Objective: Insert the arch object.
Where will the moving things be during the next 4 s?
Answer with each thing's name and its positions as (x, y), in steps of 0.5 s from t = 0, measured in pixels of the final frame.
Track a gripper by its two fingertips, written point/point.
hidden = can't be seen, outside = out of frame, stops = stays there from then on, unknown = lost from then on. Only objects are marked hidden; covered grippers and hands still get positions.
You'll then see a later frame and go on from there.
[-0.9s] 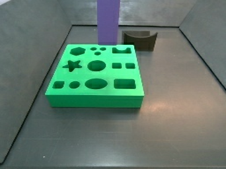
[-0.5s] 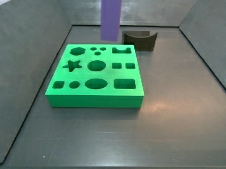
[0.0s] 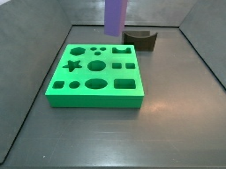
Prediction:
purple arch block: (116, 5) (116, 3) (117, 4) (120, 11) (122, 17) (124, 21) (126, 24) (126, 28) (125, 37)
robot gripper: outside outside outside (126, 1)/(119, 0) (125, 9)/(124, 6) (127, 13)/(126, 10) (129, 17)/(128, 14) (128, 21)/(127, 17) (127, 31)/(126, 27)

